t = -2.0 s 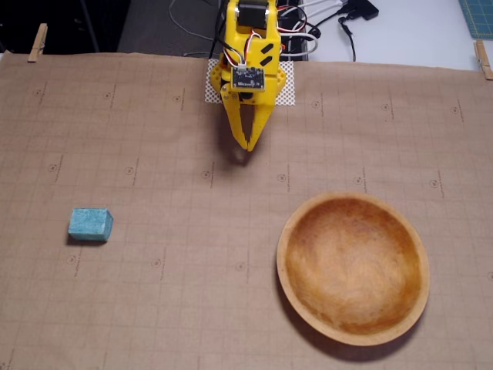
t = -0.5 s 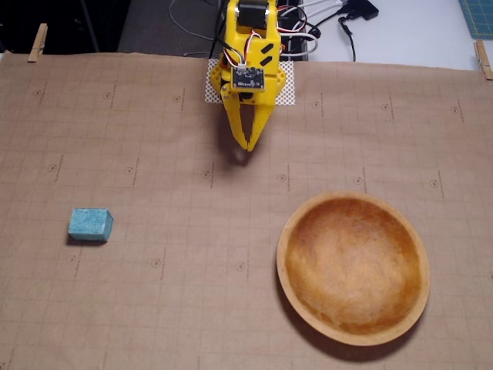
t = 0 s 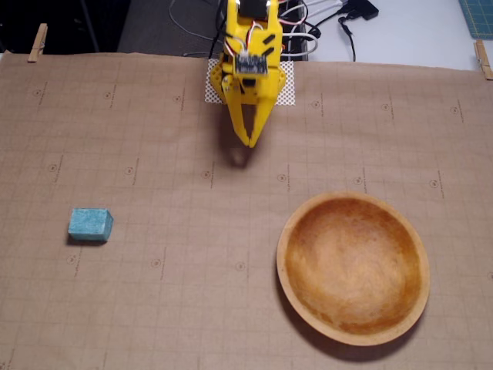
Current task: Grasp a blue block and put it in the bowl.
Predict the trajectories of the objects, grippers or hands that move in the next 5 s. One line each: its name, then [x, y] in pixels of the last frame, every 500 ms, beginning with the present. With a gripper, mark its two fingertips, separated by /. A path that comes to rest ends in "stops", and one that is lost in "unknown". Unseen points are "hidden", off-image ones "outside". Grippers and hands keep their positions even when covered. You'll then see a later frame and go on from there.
gripper: [249, 146]/[249, 146] [254, 120]/[254, 120] [240, 147]/[240, 147] [174, 154]/[174, 154] [177, 160]/[177, 160] [178, 166]/[161, 156] [171, 180]/[131, 161] [166, 178]/[123, 156] [172, 188]/[130, 164] [171, 201]/[126, 177] [162, 222]/[116, 198]

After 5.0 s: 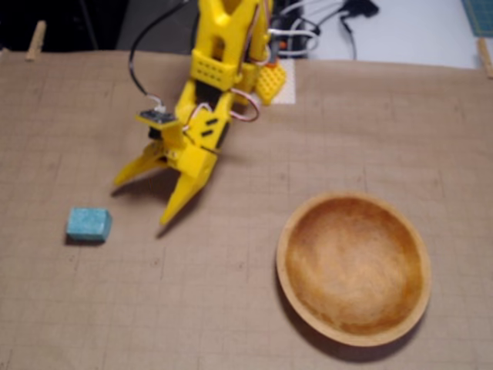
blue block: [91, 224] [91, 224] [91, 224] [91, 224] [91, 224] [91, 224] [92, 225] [102, 224] [142, 208] [182, 192] [243, 180]
gripper: [162, 222]/[116, 198] [138, 230]/[98, 202] [118, 239]/[81, 208] [119, 245]/[75, 211] [117, 249]/[71, 214] [103, 247]/[62, 209] [98, 250]/[62, 216] [92, 257]/[77, 243] [95, 256]/[85, 247] [150, 232]/[135, 226] [252, 204]/[234, 205]

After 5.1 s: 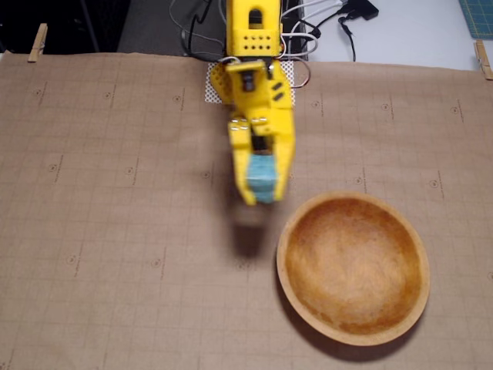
blue block: [262, 178] [323, 171] [323, 181] [328, 200] [336, 226] [342, 253] [348, 269] stops
gripper: [269, 203]/[251, 205] [342, 193]/[325, 200] [339, 203]/[323, 209] [342, 223]/[326, 229] [349, 249]/[333, 254] [354, 277]/[339, 283] [372, 291]/[357, 297] [373, 290]/[327, 308] [374, 283]/[310, 309] [374, 241]/[307, 270] [354, 187]/[287, 215]

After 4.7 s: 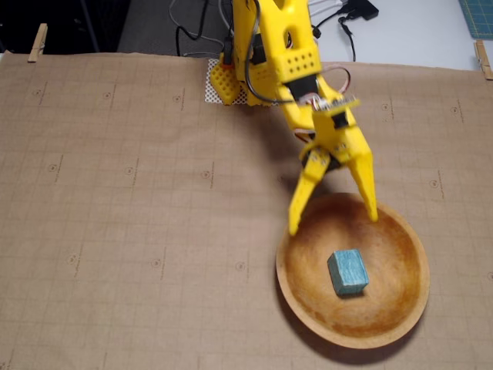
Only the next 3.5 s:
gripper: [370, 215]/[301, 245] [340, 173]/[272, 199] [285, 158]/[215, 167] [250, 160]/[184, 156] [248, 162]/[197, 158] [243, 156]/[240, 156] [238, 155]/[238, 155] [238, 155]/[238, 155]

